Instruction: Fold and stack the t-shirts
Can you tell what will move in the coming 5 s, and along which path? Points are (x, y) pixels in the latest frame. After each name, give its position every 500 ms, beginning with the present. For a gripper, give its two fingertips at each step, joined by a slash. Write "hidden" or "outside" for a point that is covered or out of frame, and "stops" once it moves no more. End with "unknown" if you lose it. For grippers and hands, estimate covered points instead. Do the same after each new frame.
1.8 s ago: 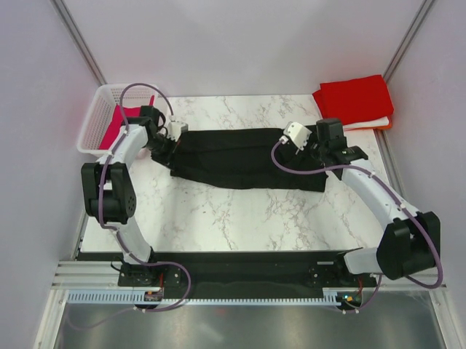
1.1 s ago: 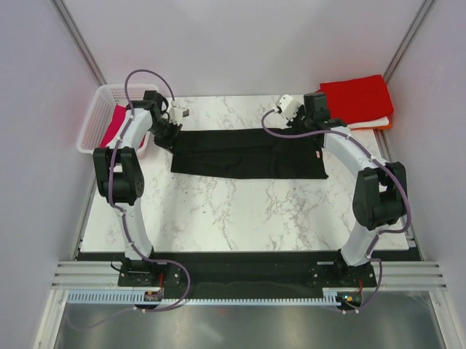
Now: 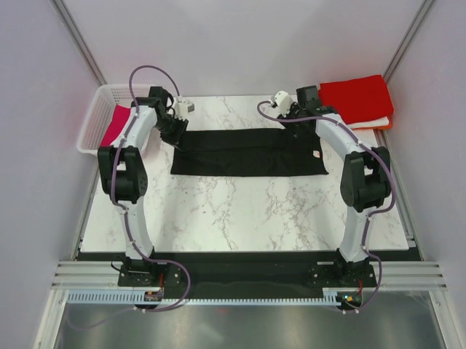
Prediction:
black t-shirt: (250, 152) (250, 152) (250, 152) (250, 152) (250, 152) (250, 152) (250, 152) (250, 152) (250, 152) (245, 161) (231, 184)
robot's left gripper: (182, 149)/(184, 150) (186, 161)/(186, 161) (186, 166)/(186, 166) (185, 166)/(185, 166) (185, 167)/(185, 167) (169, 147)/(187, 153) (179, 155)/(185, 161) (174, 164)/(178, 172) (181, 172)/(182, 175) (181, 195)/(181, 195) (180, 240)/(180, 240)
robot's right gripper: (289, 132)/(294, 125) (286, 143)/(291, 136) (284, 150)/(289, 143) (282, 148)/(284, 145) (270, 143)/(272, 138) (265, 122)/(270, 112) (272, 134)/(279, 124) (278, 141)/(284, 131) (279, 142)/(286, 132) (285, 146)/(291, 137) (284, 163)/(289, 157)

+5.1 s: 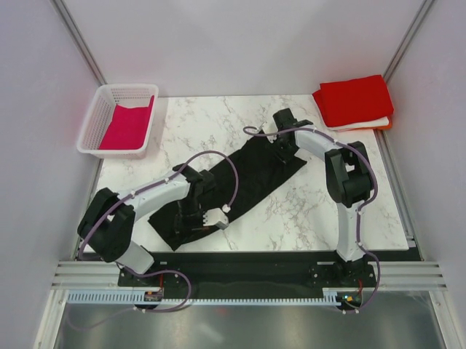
black t-shirt: (227, 190) (234, 183) (242, 182) (242, 182) (244, 179) (248, 174) (250, 169) (250, 169) (250, 169) (250, 169) (251, 163)
robot's left gripper: (183, 243)/(183, 243) (217, 237)/(217, 237) (259, 225)/(258, 234) (245, 232)/(245, 239) (247, 233)/(247, 239) (265, 220)/(266, 226) (254, 176)/(257, 193) (201, 209)/(214, 207) (211, 222)/(221, 217) (217, 226)/(224, 224) (221, 224)/(221, 224)
robot's right gripper: (282, 162)/(288, 156) (272, 138)/(278, 131) (274, 121)/(281, 113) (269, 129)/(277, 124) (266, 141)/(273, 136) (263, 129)/(271, 123) (283, 119)/(294, 114) (281, 207)/(291, 210) (272, 226)/(281, 229) (272, 228)/(279, 231) (276, 229)/(276, 229)

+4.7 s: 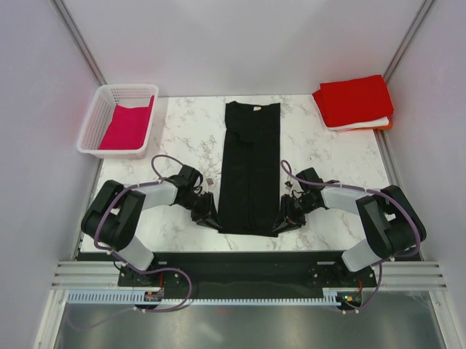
black t-shirt: (250, 169) (251, 159) (252, 149) (252, 147) (252, 144) (252, 143) (252, 142) (252, 142) (252, 142) (252, 143) (252, 147)
robot's left gripper: (218, 227)/(222, 226) (224, 213)/(224, 213) (228, 174)/(228, 174) (228, 161)/(228, 161) (229, 153)/(229, 153) (222, 145)/(231, 145) (206, 176)/(217, 170) (214, 181)/(223, 175) (218, 182)/(225, 177) (227, 179)/(227, 179) (225, 178)/(225, 178)
robot's right gripper: (273, 230)/(277, 231) (278, 217)/(278, 217) (278, 178)/(278, 178) (278, 160)/(278, 160) (276, 151)/(276, 151) (273, 144)/(281, 146) (277, 169)/(286, 174) (276, 175)/(284, 181) (275, 177)/(283, 183) (277, 180)/(278, 182) (279, 184)/(279, 184)

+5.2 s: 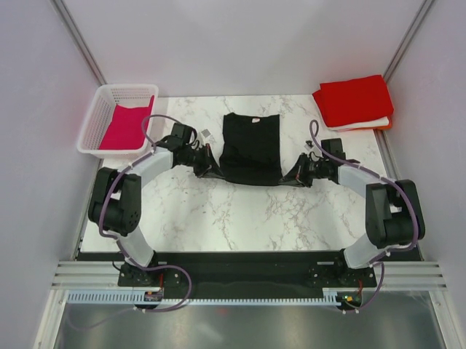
black t-shirt: (251, 151) (252, 158) (253, 148) (255, 138) stops
robot's left gripper: (225, 177)/(225, 177) (222, 184)/(222, 184) (232, 139)/(232, 139) (234, 121)/(235, 121) (216, 113)/(235, 112) (247, 128)/(248, 128) (247, 148)/(247, 148) (243, 150)/(243, 150) (241, 153)/(241, 153) stops
robot's right gripper: (280, 183)/(280, 183) (282, 188)/(282, 188) (283, 144)/(283, 144) (278, 112)/(280, 113) (280, 98)/(289, 100) (277, 119)/(288, 125) (275, 124)/(283, 130) (269, 128)/(275, 134) (267, 131)/(272, 136) (265, 136)/(267, 139) (267, 138)/(267, 138)

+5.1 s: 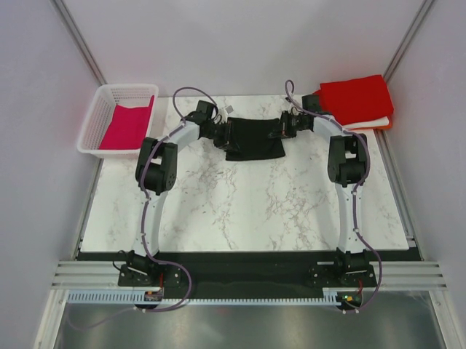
black t-shirt: (254, 139) (282, 129) (302, 110) (337, 98) (355, 95) (368, 93) (371, 96) stops
robot's left gripper: (239, 150)/(240, 150) (233, 142)/(235, 141) (233, 142)/(236, 141) (238, 144)/(241, 143) (242, 146)/(245, 145) (246, 148)/(249, 148) (251, 152)/(254, 152) (250, 155)/(253, 156) stops
robot's right gripper: (270, 138)/(270, 138) (295, 119)/(295, 119) (311, 99)/(311, 99) (350, 86)/(350, 86) (378, 80)/(378, 80) (382, 85)/(382, 85) (376, 83)/(392, 80) (335, 87)/(347, 82) (338, 92)/(347, 88) (340, 98)/(345, 96) (345, 96)/(345, 96)

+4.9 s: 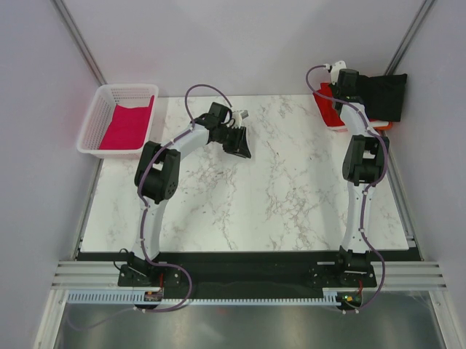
black t-shirt: (374, 97) (370, 97) (363, 98) stops
robot's left gripper: (247, 156)/(251, 157) (247, 156)/(251, 157) (247, 156)/(251, 157) (247, 156)/(251, 157) (232, 118)/(248, 122) (225, 114)/(242, 120) (225, 137)/(241, 141) (225, 138)/(241, 143) (226, 139)/(242, 144) stops
robot's right gripper: (346, 95)/(346, 95) (340, 94)/(340, 94) (332, 93)/(332, 93) (329, 93)/(350, 84) (294, 101)/(316, 90) (337, 80)/(360, 78) (331, 84)/(348, 83) (335, 84)/(344, 83) (339, 84)/(340, 84) (328, 85)/(328, 85) (327, 81)/(327, 81)

